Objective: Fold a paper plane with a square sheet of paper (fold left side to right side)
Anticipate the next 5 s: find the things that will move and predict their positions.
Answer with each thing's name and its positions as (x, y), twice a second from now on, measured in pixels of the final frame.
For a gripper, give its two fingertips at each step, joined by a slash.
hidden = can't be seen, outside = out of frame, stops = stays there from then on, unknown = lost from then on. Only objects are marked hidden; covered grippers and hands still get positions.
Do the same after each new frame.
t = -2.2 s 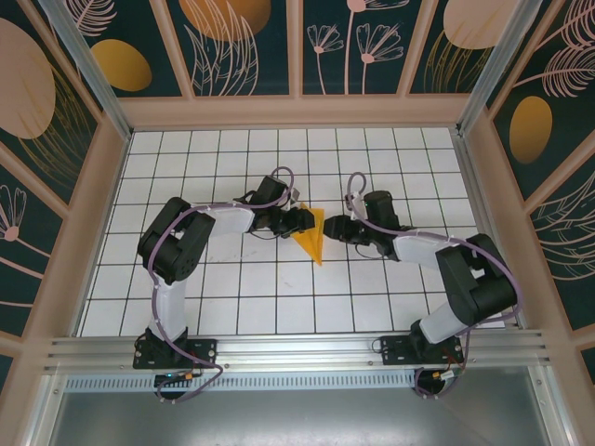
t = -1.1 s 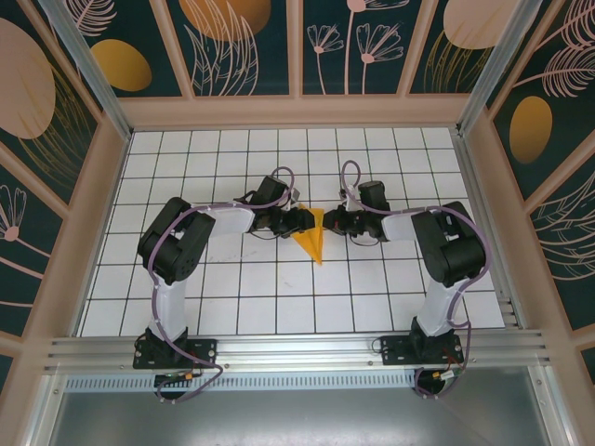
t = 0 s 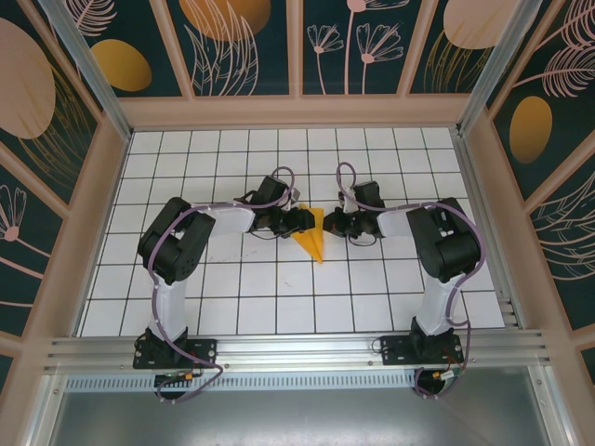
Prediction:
robot's right gripper: (322, 227)/(322, 227) (322, 227)/(322, 227) (322, 227)/(322, 228) (322, 227)/(322, 228) (322, 227)/(322, 227) (322, 224)/(326, 226) (324, 236)/(325, 236) (313, 249)/(314, 250) (315, 252)/(315, 252) stops

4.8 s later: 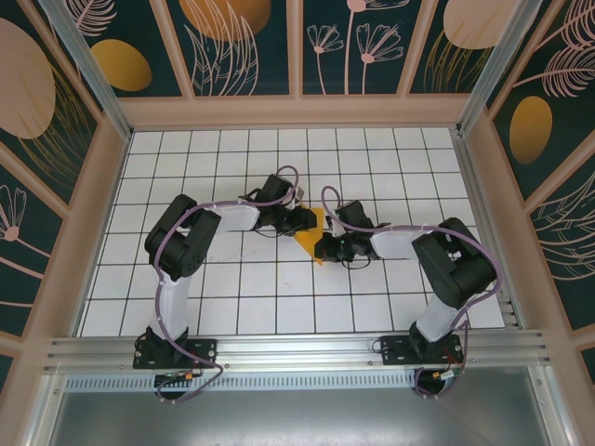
robot's left gripper: (308, 230)/(316, 226) (308, 230)/(316, 226) (308, 229)/(316, 226) (308, 229)/(316, 226) (308, 229)/(316, 226) (308, 229)/(316, 226) (304, 235)/(312, 232) (313, 243)/(320, 240) (316, 241)/(323, 238) (316, 240)/(322, 238) (314, 232)/(320, 230)

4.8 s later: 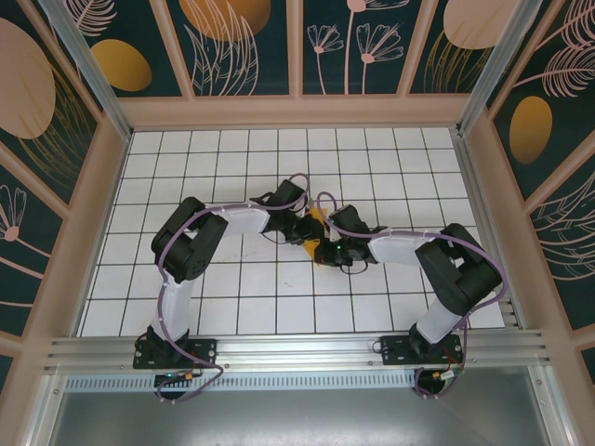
orange folded paper: (311, 231) (311, 231) (311, 231) (311, 231) (311, 231) (311, 231) (311, 232) (315, 205) (304, 197) stops
robot's left gripper: (315, 238)/(322, 236) (310, 221)/(317, 218) (308, 209)/(314, 206) (286, 183)/(294, 180) (270, 169)/(281, 166) (287, 213)/(298, 208) (288, 215)/(300, 210) (286, 191)/(300, 184) (296, 182)/(303, 177) (301, 180)/(302, 179) (302, 180)/(302, 180)
robot's right gripper: (317, 260)/(317, 260) (317, 259)/(317, 259) (317, 258)/(317, 258) (316, 258)/(317, 258) (323, 224)/(335, 226) (324, 225)/(334, 228) (321, 234)/(322, 234) (322, 209)/(322, 209) (319, 201)/(319, 201) (317, 202)/(317, 202) (332, 197)/(338, 197)

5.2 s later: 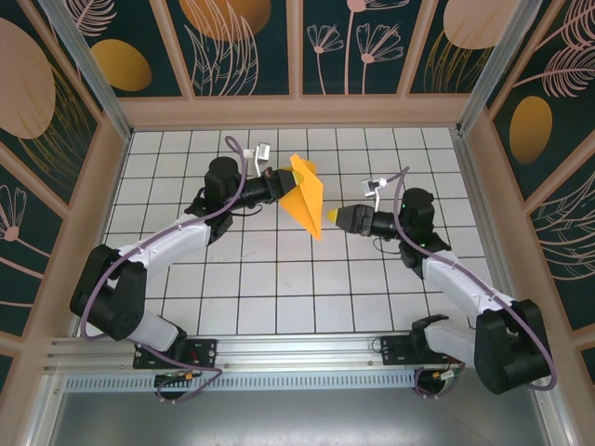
orange folded paper: (303, 196) (306, 191) (307, 190) (310, 185) (314, 204) (318, 228) (317, 232) (316, 233) (317, 233) (319, 234) (318, 238)
robot's left gripper: (301, 178)/(301, 178) (304, 173)/(304, 173) (305, 173)/(305, 173) (294, 181)/(301, 176) (216, 160)/(238, 154) (203, 165)/(228, 158) (206, 166)/(232, 160) (235, 192)/(257, 182) (281, 218)/(296, 209) (302, 219)/(308, 215) (307, 222)/(308, 222)
robot's right gripper: (328, 214)/(334, 215) (311, 223)/(312, 223) (311, 218)/(311, 217) (314, 217)/(314, 217) (328, 219)/(328, 218) (333, 240)/(334, 240) (320, 255)/(330, 244) (304, 245)/(332, 234) (345, 211)/(370, 217) (350, 216)/(370, 224) (343, 225)/(356, 231)

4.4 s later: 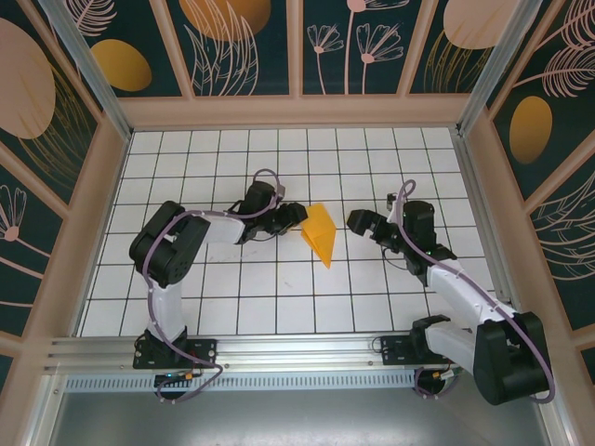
robot's left gripper: (298, 222)/(307, 216) (308, 219)/(308, 219) (308, 227)/(308, 227) (310, 226)/(310, 226) (293, 226)/(301, 223) (288, 221)/(303, 222) (317, 252)/(334, 258) (311, 260)/(328, 267) (314, 261)/(322, 264) (319, 263)/(320, 263) (322, 256)/(322, 256)
robot's right gripper: (349, 216)/(369, 225) (346, 225)/(361, 232) (333, 223)/(342, 226) (326, 227)/(331, 229) (329, 229)/(329, 229) (333, 227)/(333, 227) (331, 228)/(331, 228) (331, 228)/(331, 229) (331, 228)/(331, 229) (330, 227)/(334, 230) (347, 213)/(360, 221)

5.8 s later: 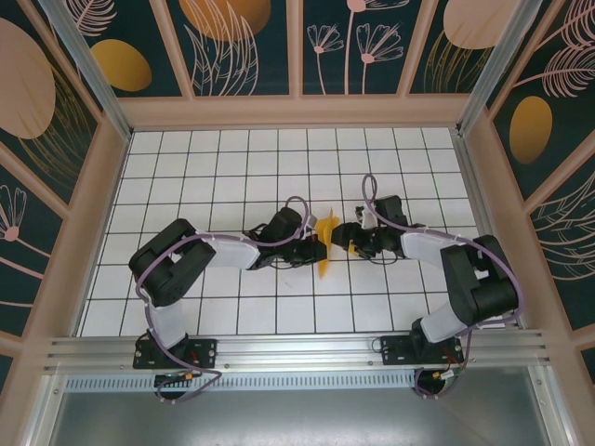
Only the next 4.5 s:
robot's left gripper: (328, 256)/(328, 255) (328, 256)/(328, 256) (328, 257)/(328, 257) (328, 257)/(328, 257) (326, 258)/(330, 256) (318, 255)/(326, 251) (310, 233)/(316, 229) (314, 235)/(320, 232) stops

